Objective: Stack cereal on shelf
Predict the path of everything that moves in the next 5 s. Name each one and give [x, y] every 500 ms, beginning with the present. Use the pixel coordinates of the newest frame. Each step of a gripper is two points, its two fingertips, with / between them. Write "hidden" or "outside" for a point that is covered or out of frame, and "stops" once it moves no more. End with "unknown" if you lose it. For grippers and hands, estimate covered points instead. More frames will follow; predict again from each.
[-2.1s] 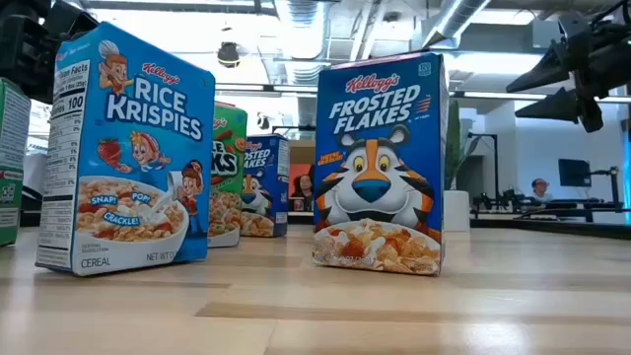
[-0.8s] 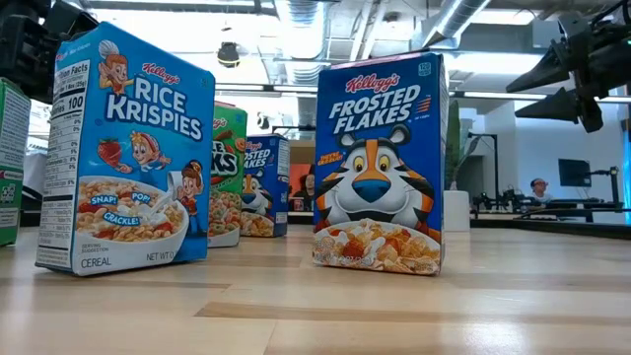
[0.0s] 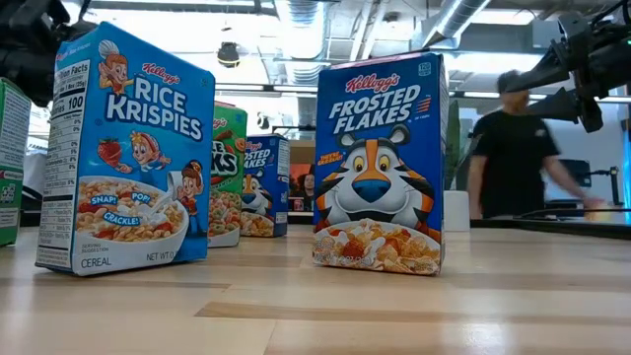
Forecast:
robot's left gripper: [165, 102]/[149, 74] [165, 105]/[157, 68] [168, 37]/outside outside outside [261, 30]/[248, 0] [257, 87]/[237, 62] [262, 135]/[237, 124] [262, 140]/[239, 126] [253, 155]/[233, 143] [265, 158]/[247, 146]
robot's right gripper: [508, 91]/[516, 115] [508, 89]/[516, 114] [504, 58]/[507, 89] [504, 58]/[507, 88] [505, 70]/[510, 98] [507, 85]/[514, 108] [510, 100]/[520, 118] stops

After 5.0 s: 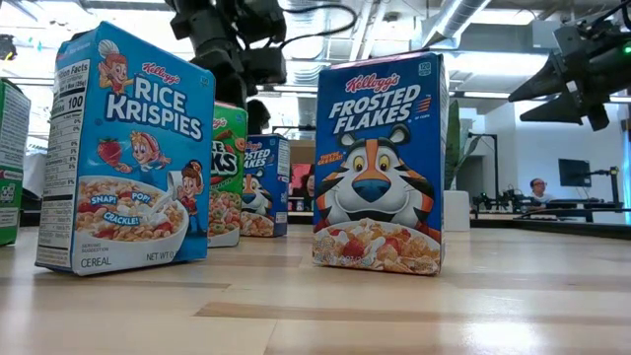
Frosted Flakes cereal box: [259, 185] [259, 185] [259, 185] [259, 185] [258, 183] [299, 103] [328, 65] hidden hidden [333, 123] [333, 123]
robot's left gripper: [263, 160]/[245, 147] [260, 151]/[244, 140] [248, 159]/[238, 153] [250, 157]/[239, 153] [252, 155]/[245, 152] [286, 79]/[286, 75] [311, 40]/[313, 37] [329, 75]/[331, 73] [333, 92]/[334, 91] [335, 93]/[339, 91] [337, 64]/[343, 63]

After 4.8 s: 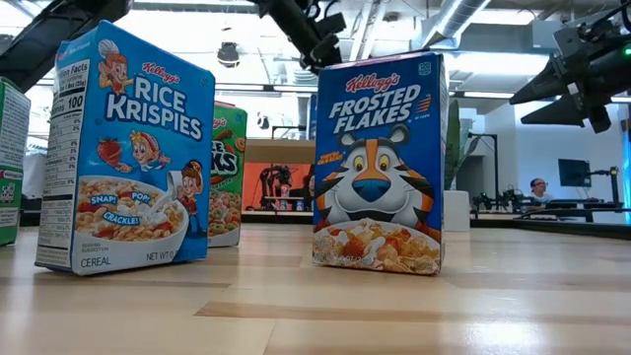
robot's left gripper: [341, 81]/[346, 81] [302, 39]/[303, 38] [291, 88]/[291, 88] [297, 98]/[297, 98] [309, 109]/[309, 109] [311, 105]/[311, 105] [308, 111]/[308, 111] [319, 110]/[319, 110] [321, 120]/[321, 120] [322, 121]/[322, 121] [297, 128]/[297, 128]

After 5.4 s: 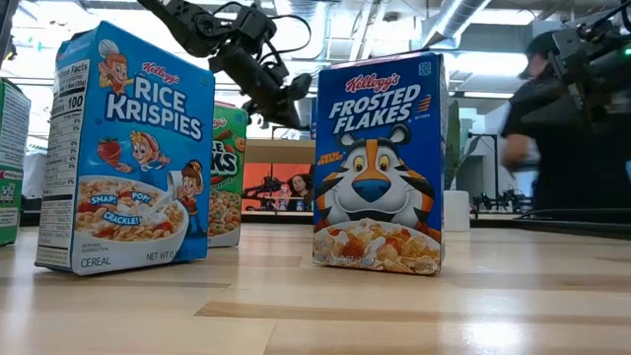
robot's left gripper: [301, 123]/[301, 123] [313, 128]/[313, 128] [321, 126]/[321, 126] [310, 91]/[310, 91] outside outside outside outside outside outside outside

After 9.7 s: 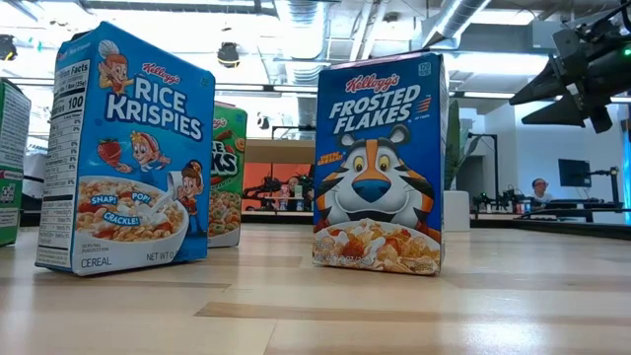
Frosted Flakes cereal box: hidden hidden hidden hidden [270, 19] [327, 47] [338, 79] hidden hidden hidden hidden
Rice Krispies cereal box: [127, 152] [127, 152] [189, 172] [251, 192] [288, 204] stops
robot's left gripper: outside outside outside outside outside [309, 33]/[312, 28] [323, 69]/[325, 65] [323, 78]/[325, 77] [329, 92]/[331, 91] stops

